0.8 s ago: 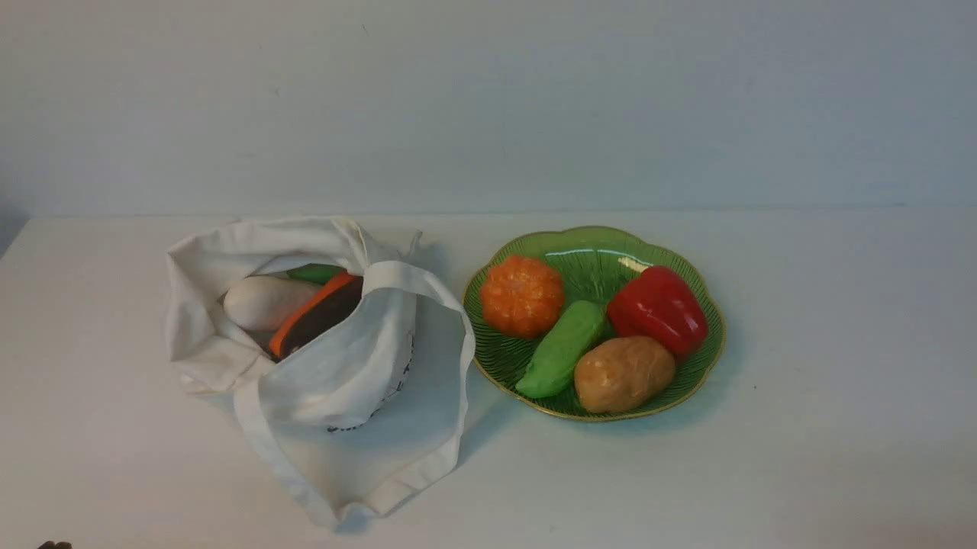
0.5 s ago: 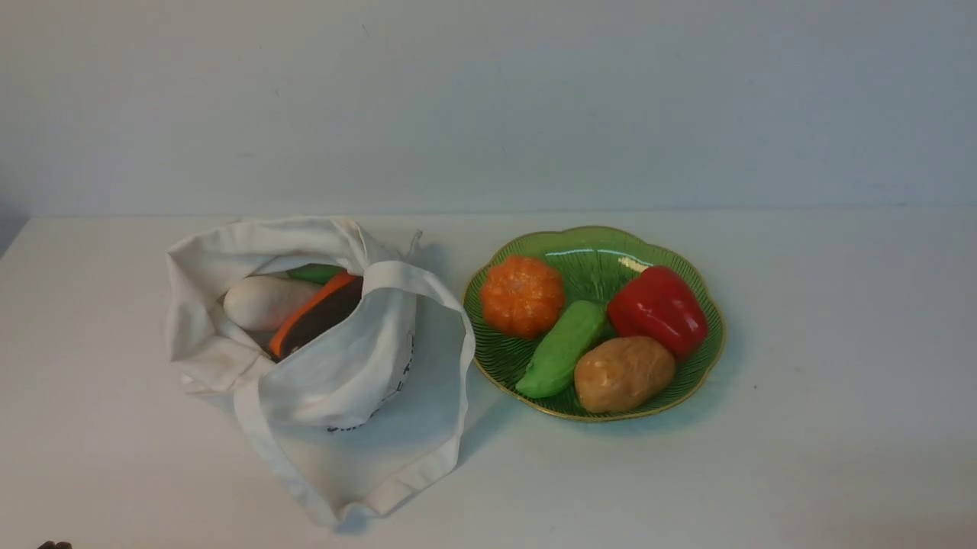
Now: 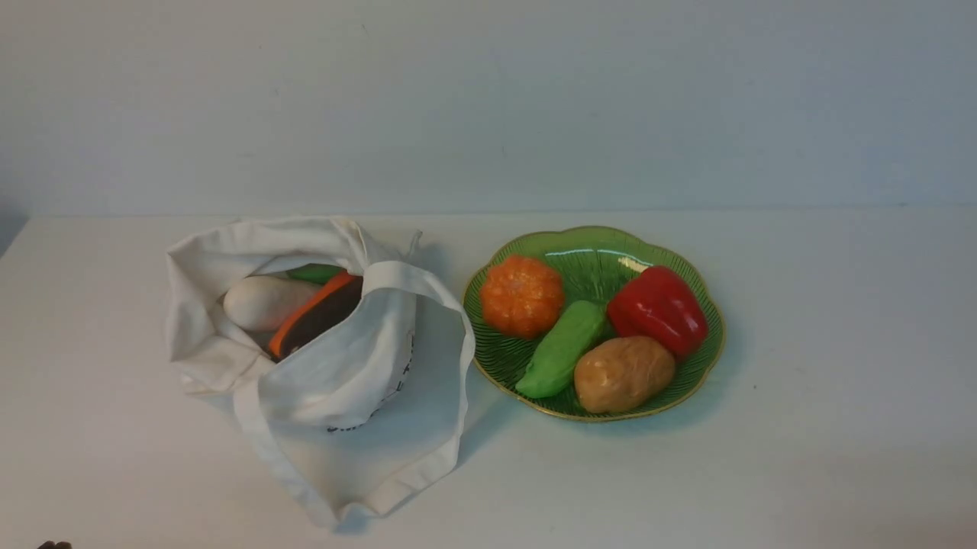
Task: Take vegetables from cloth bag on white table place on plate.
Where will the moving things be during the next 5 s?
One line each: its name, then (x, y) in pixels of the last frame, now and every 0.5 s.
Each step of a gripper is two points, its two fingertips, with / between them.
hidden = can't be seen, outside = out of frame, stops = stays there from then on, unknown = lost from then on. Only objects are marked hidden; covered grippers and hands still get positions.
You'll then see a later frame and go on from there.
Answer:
dark purple eggplant: (324, 316) (324, 316) (324, 316) (324, 316) (320, 316) (317, 317) (306, 321) (290, 328) (237, 299) (182, 218) (562, 267)
white cloth bag: (305, 335) (305, 335) (305, 335) (305, 335) (303, 337) (301, 338) (320, 335) (353, 329) (363, 324) stops
white radish: (275, 302) (275, 302) (275, 302) (275, 302) hidden hidden hidden hidden hidden (339, 297) (339, 297)
orange carrot: (310, 311) (310, 311) (310, 311) (310, 311) (308, 310) (306, 310) (320, 310) (346, 311) hidden hidden hidden
robot's left gripper: outside outside outside (192, 270)/(192, 270) (293, 308)/(294, 309) (290, 331)/(335, 350) (275, 306)/(307, 318) (237, 294)/(273, 308) (232, 369)/(268, 380) (129, 250)/(181, 260) (515, 292)/(557, 311)

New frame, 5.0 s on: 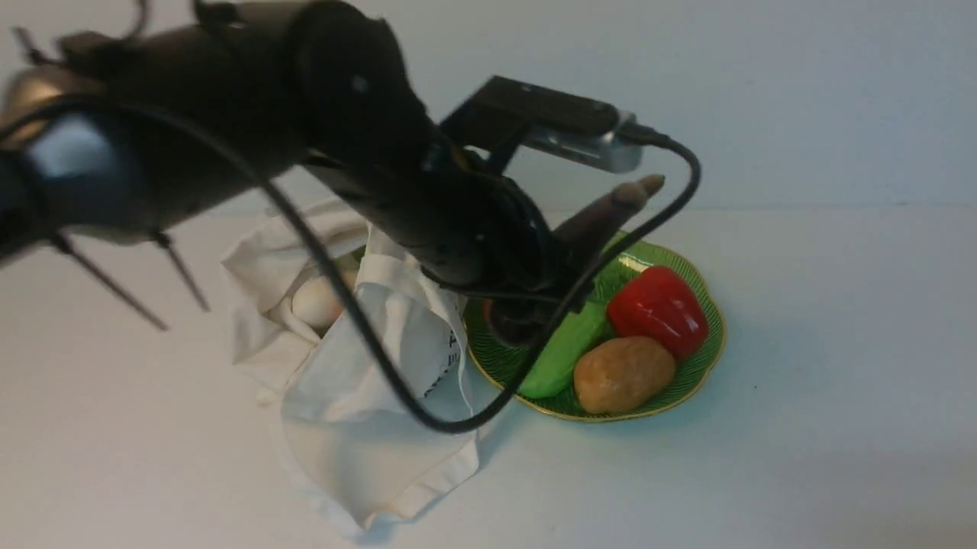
dark purple eggplant: (562, 267) (577, 281) (574, 298) (572, 308) stops
robot's left gripper: (515, 292)/(557, 311) (540, 296)/(575, 313) (492, 260)/(547, 286) (451, 68)/(451, 68) (266, 260)/(266, 260) (110, 361)/(110, 361) (52, 345)/(52, 345) (11, 512)/(11, 512) outside stops

